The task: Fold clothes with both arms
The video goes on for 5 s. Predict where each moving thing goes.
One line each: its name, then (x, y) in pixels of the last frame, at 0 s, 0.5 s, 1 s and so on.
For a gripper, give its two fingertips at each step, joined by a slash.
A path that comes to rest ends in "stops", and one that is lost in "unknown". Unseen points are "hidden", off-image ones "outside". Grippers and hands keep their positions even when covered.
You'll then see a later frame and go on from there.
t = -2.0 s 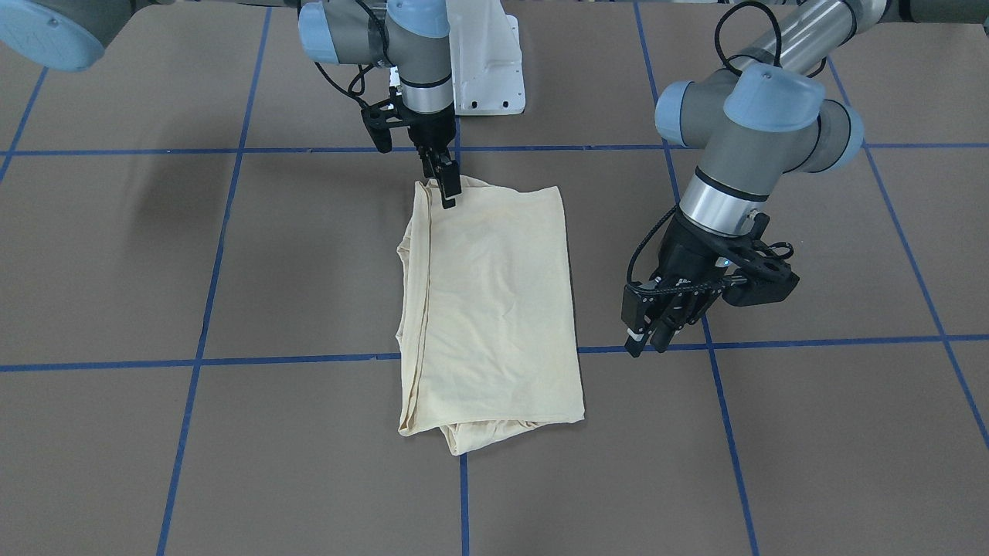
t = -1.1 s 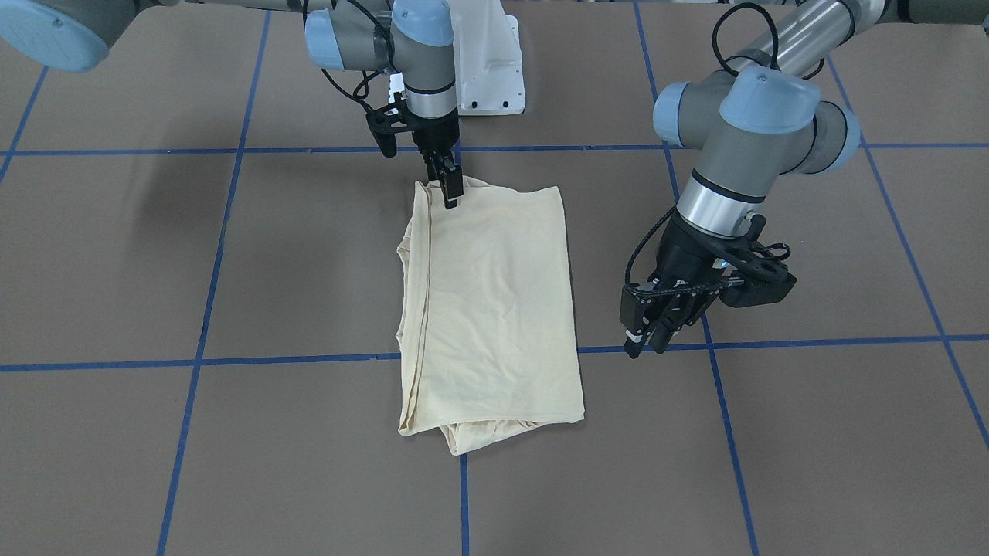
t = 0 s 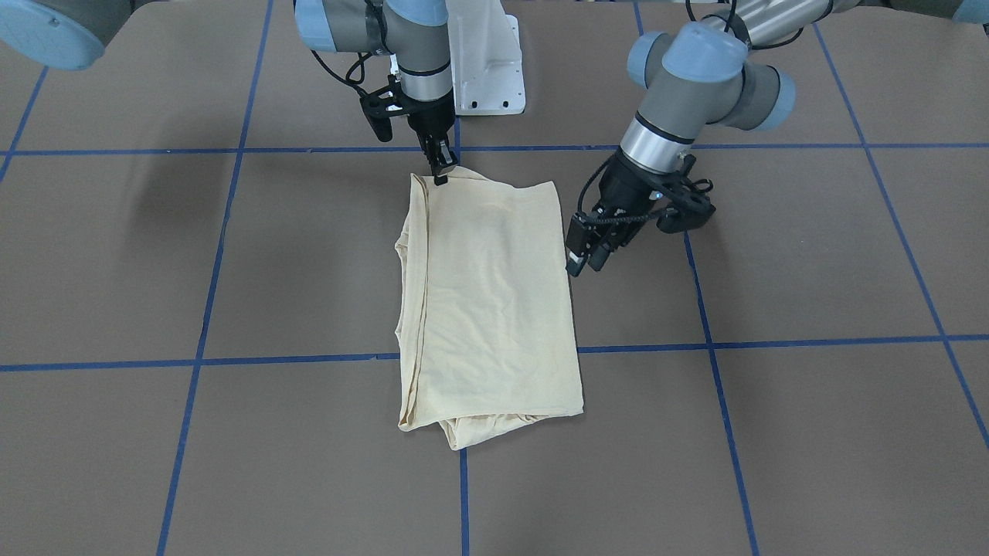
cream shirt: (485, 306) (485, 306) (485, 306) (485, 303) (483, 291) (481, 280) (481, 286) (483, 305) (485, 324) (485, 330) (484, 333)
robot's left gripper: (594, 274)/(574, 279) (575, 208)/(556, 217) (556, 186)/(540, 195) (554, 182)/(540, 190) (545, 184)/(543, 185) (535, 155)/(534, 155) (530, 131)/(530, 131) (544, 231)/(544, 231) (569, 312)/(569, 312) (582, 354)/(581, 355) (611, 366)/(590, 378)
robot's right gripper: (440, 183)/(439, 182) (439, 182)/(438, 181) (440, 182)/(439, 180) (440, 182)/(439, 180) (440, 182)/(439, 180) (430, 167)/(429, 165) (415, 168)/(414, 167) (438, 261)/(437, 259) (435, 330)/(433, 328) (436, 377)/(433, 373) (422, 448)/(397, 408)

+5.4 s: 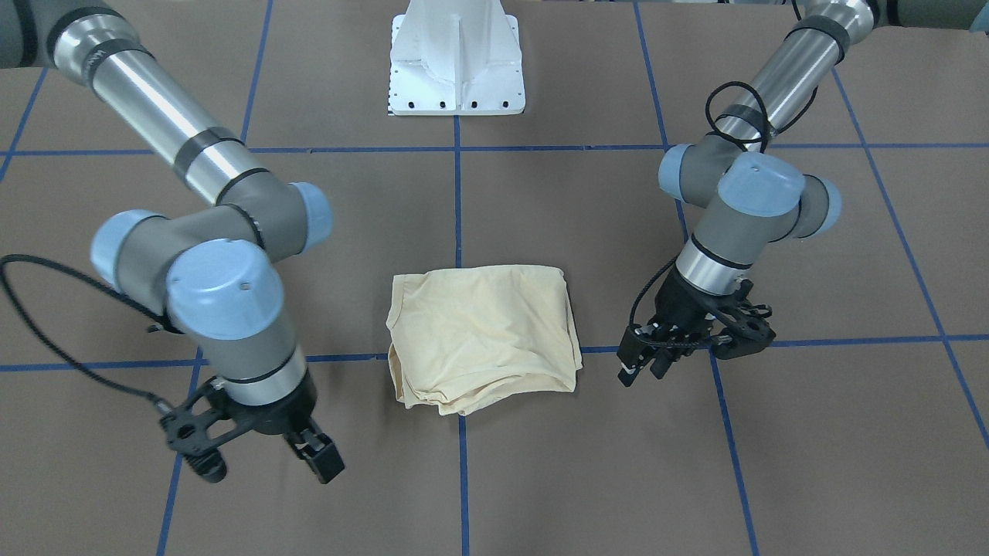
robot's left gripper: (651, 377)/(624, 383) (832, 354)/(778, 344) outside/(965, 291) outside outside outside outside outside/(987, 150) outside outside outside
robot's right gripper: (328, 474)/(288, 429) (55, 481)/(1, 448) outside outside outside outside outside outside stops

